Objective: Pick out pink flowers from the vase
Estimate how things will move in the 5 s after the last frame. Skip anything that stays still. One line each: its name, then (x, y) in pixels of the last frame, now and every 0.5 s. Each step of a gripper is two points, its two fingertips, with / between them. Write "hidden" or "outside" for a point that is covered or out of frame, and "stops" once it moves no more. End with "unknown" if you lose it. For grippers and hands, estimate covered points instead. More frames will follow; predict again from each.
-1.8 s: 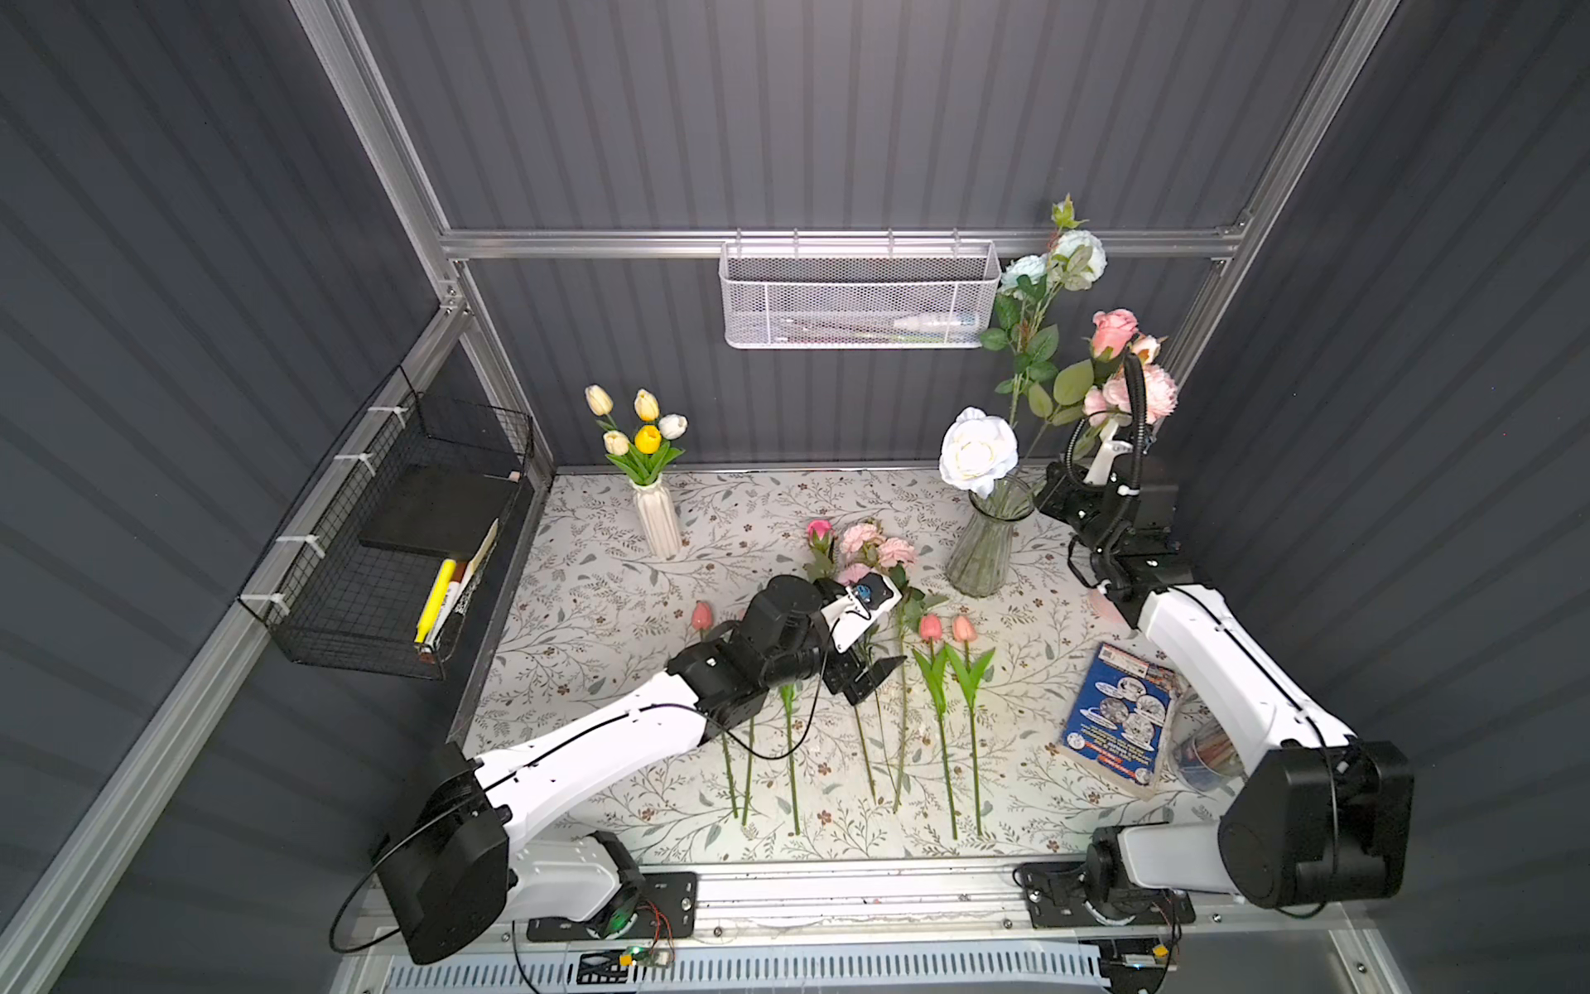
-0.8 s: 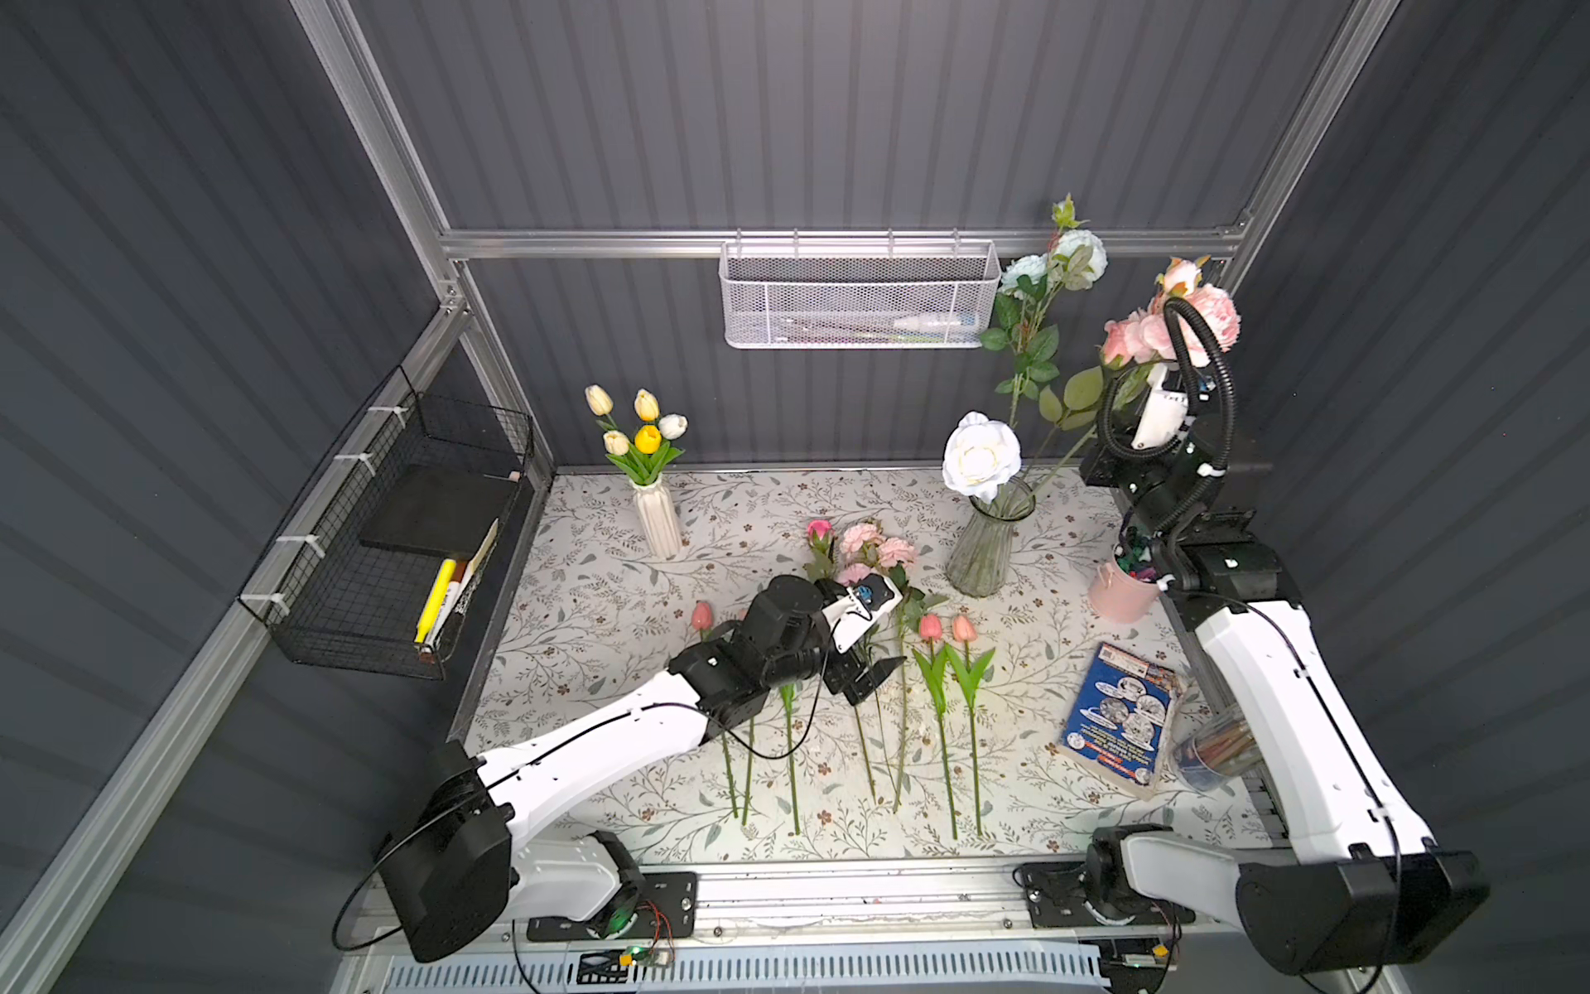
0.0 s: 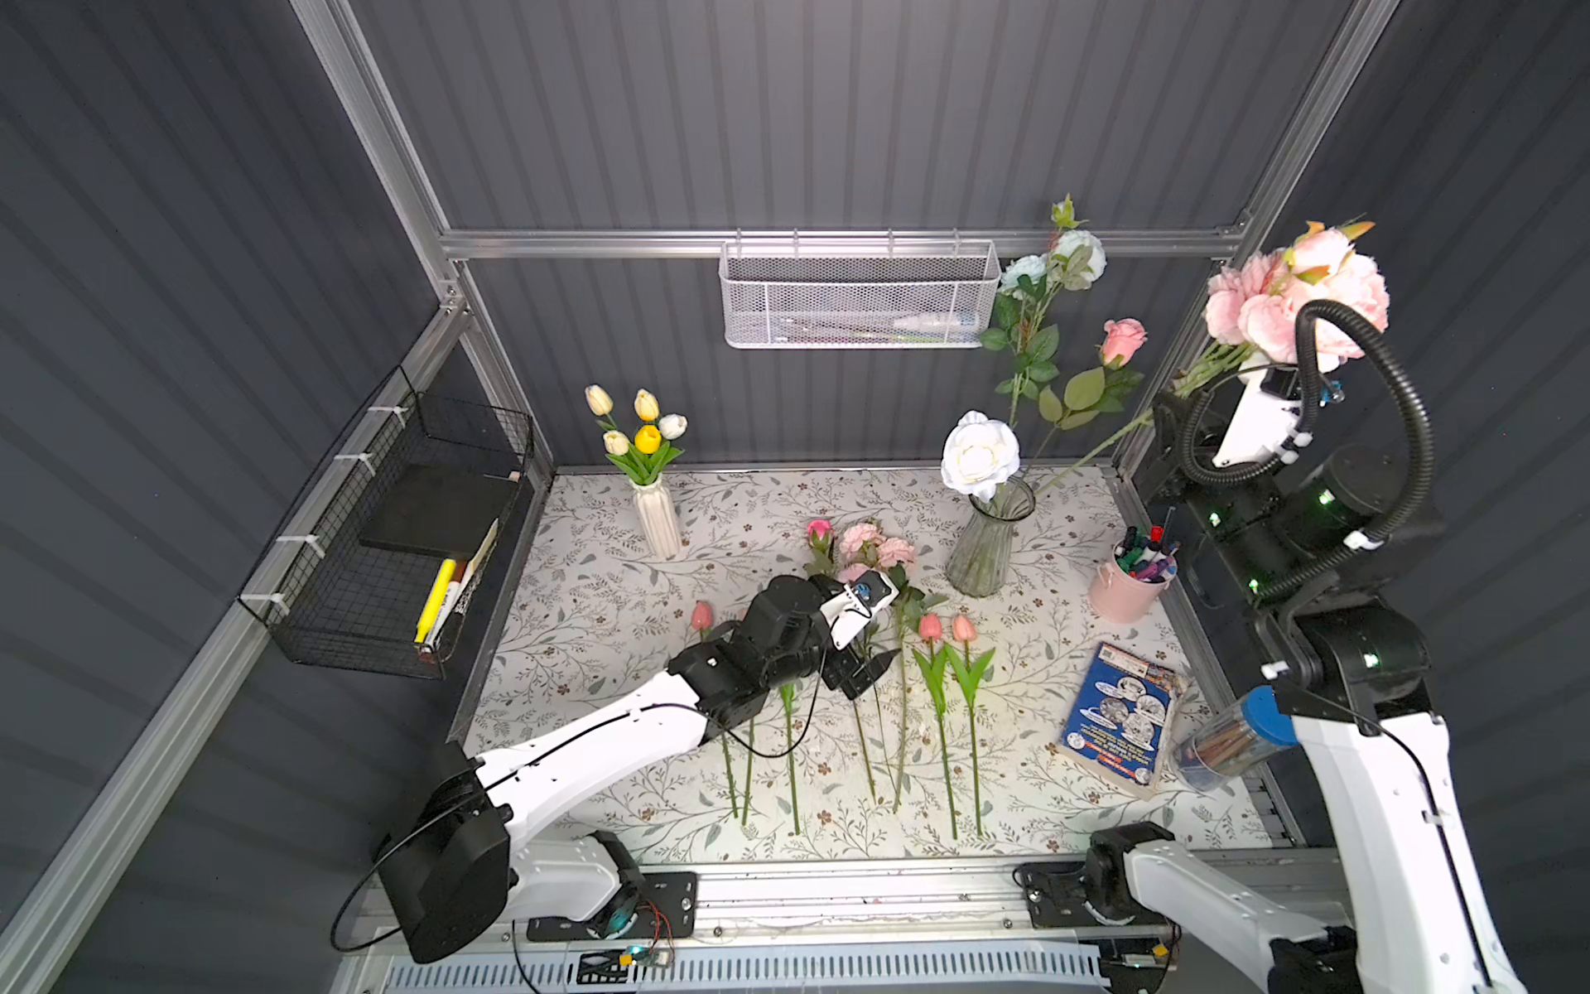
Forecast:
pink peony stem: (1250, 335) (1163, 410) (907, 417) (817, 492) (817, 562) (825, 596) (827, 609) (825, 613) (813, 617) (798, 622) (792, 624)
white rose: (981, 480) (981, 480) hidden (981, 472) (934, 447) stops
robot's left gripper: (856, 592)/(897, 650) (776, 547)/(837, 592) (706, 567)/(771, 601) (701, 562)/(768, 596) (710, 564)/(775, 600) (720, 567)/(782, 605) stops
robot's right gripper: (1158, 393)/(1161, 392) (1073, 475)/(1075, 474) (891, 488)/(893, 486) (818, 535)/(820, 534) (816, 591)/(818, 591) (829, 605)/(831, 605) (825, 609)/(827, 609) (819, 616)/(833, 616) (829, 596)/(849, 597) (834, 603)/(851, 601) (928, 583)/(937, 579)

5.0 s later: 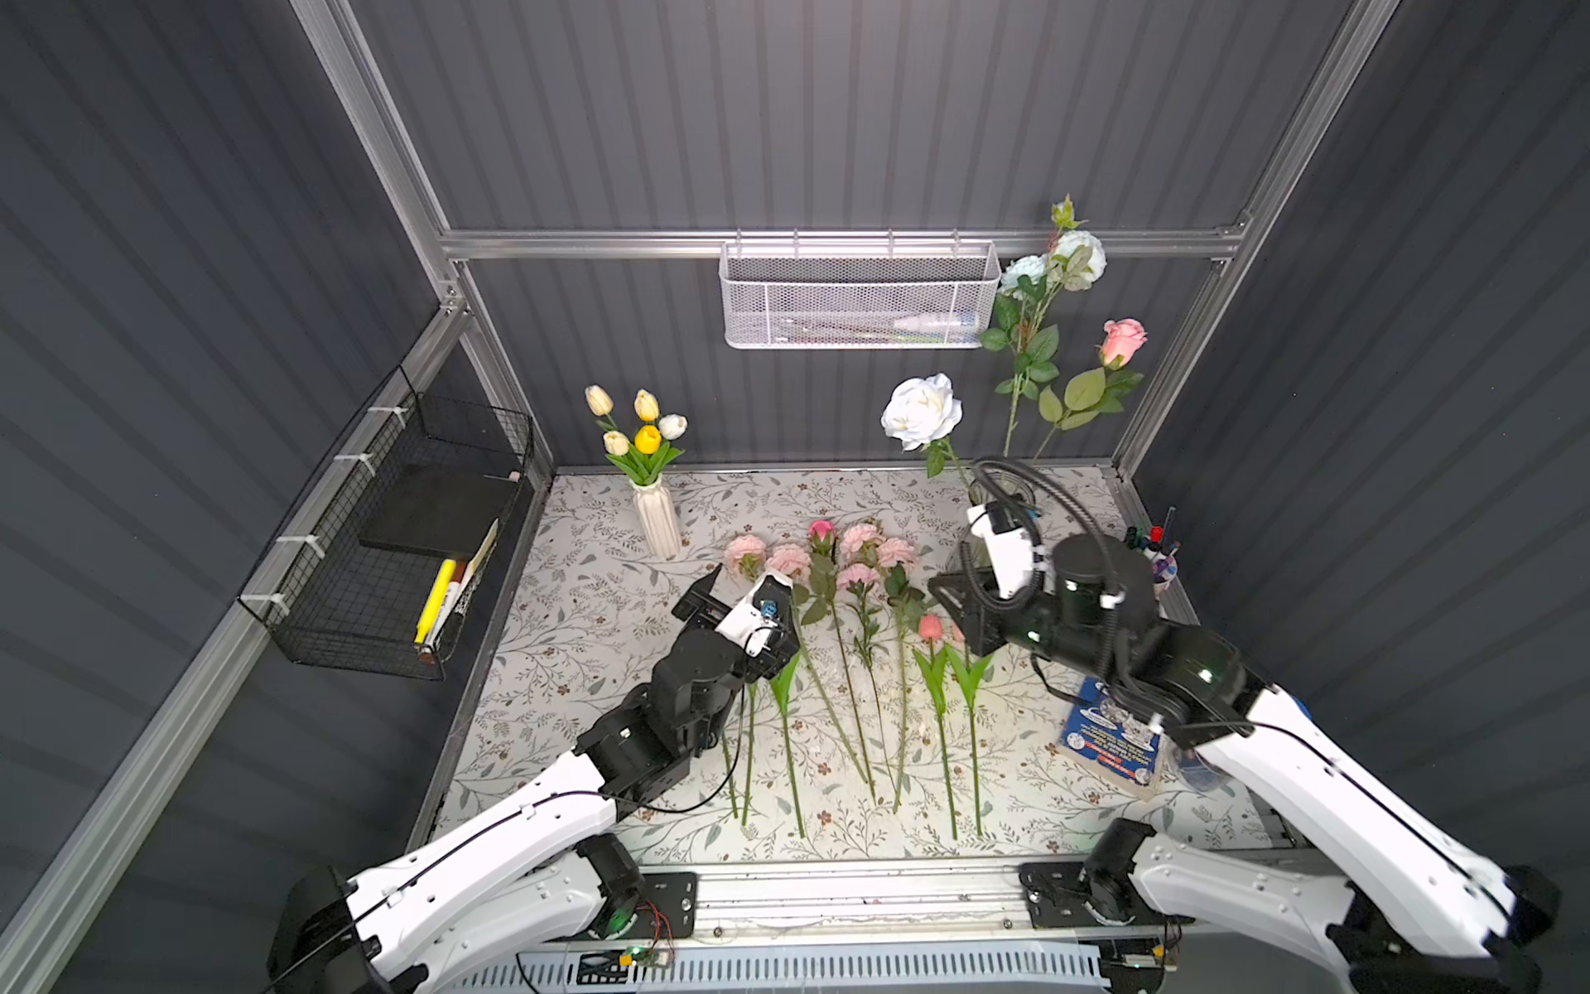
pink rose with leaves: (1076, 417) (1076, 417) (1076, 417) (1076, 417) (1076, 417) (1076, 417) (1076, 418) (1076, 421) (1079, 422) (1098, 396) (1136, 348)
robot's left gripper: (724, 568)/(785, 607) (764, 582)/(819, 633) (773, 584)/(826, 638) stops
robot's right gripper: (928, 583)/(937, 579) (1054, 475)/(1075, 480) (1041, 455)/(1078, 474) (1034, 441)/(1069, 462) (1030, 440)/(1059, 459) (1029, 448)/(1052, 461) (1026, 449)/(1039, 456) (1022, 462)/(1024, 463) (1022, 464)/(1023, 464) (1046, 447)/(1047, 447) (1081, 398)/(1082, 399)

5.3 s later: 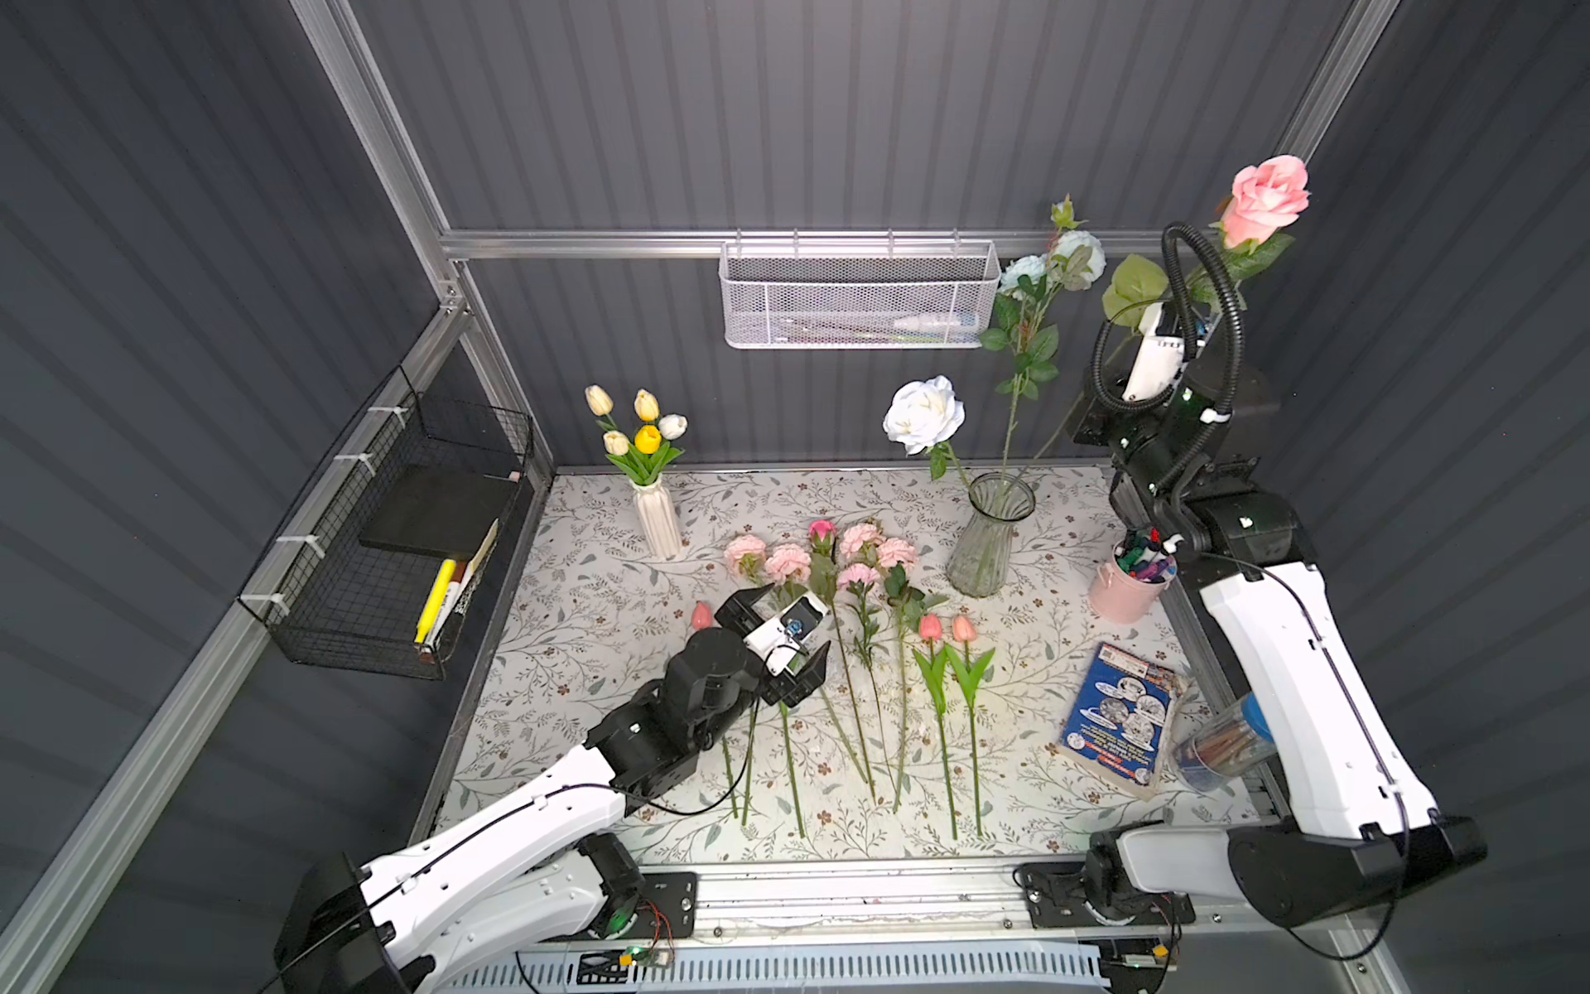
pink rose with leaves: (1168, 308) (1124, 337) (931, 401) (814, 468) (810, 509) (821, 547) (830, 577) (834, 591) (839, 602) (841, 609) (842, 614)
robot's left gripper: (775, 588)/(825, 641) (746, 577)/(803, 623) (683, 565)/(753, 590) (647, 561)/(725, 574) (637, 561)/(718, 570) (646, 562)/(725, 575) (654, 563)/(731, 578) (661, 563)/(736, 580) (664, 562)/(739, 580) (681, 566)/(753, 591) (705, 571)/(774, 608)
robot's right gripper: (1087, 368)/(1088, 368) (1062, 394)/(1063, 393) (920, 476)/(921, 475) (832, 524)/(833, 523) (827, 547)/(827, 547) (820, 586)/(821, 586) (836, 616)/(837, 615) (835, 613)/(837, 613) (825, 611)/(844, 609) (821, 597)/(842, 592) (834, 645)/(888, 615)

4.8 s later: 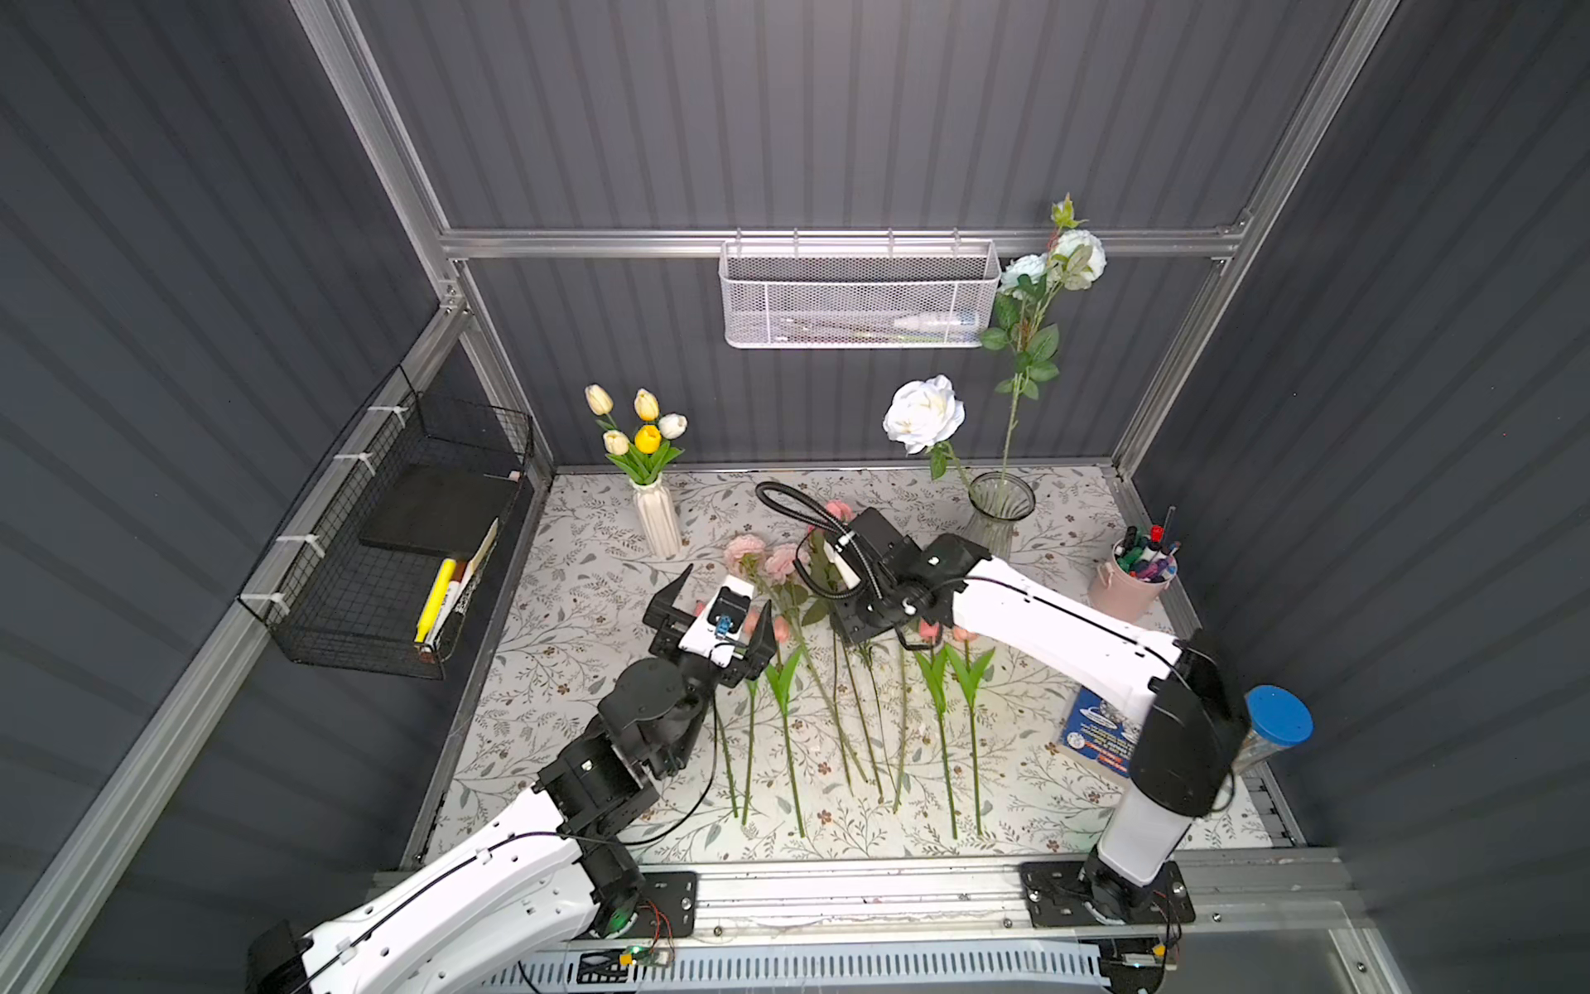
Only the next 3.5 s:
robot's left gripper: (694, 569)/(765, 602) (752, 580)/(806, 628) (650, 593)/(709, 614) (632, 625)/(688, 629) (633, 601)/(689, 604) stops
robot's right gripper: (834, 624)/(863, 611) (914, 625)/(974, 586) (1028, 605)/(1099, 604) (1030, 623)/(1090, 629) (1023, 578)/(1080, 583) stops

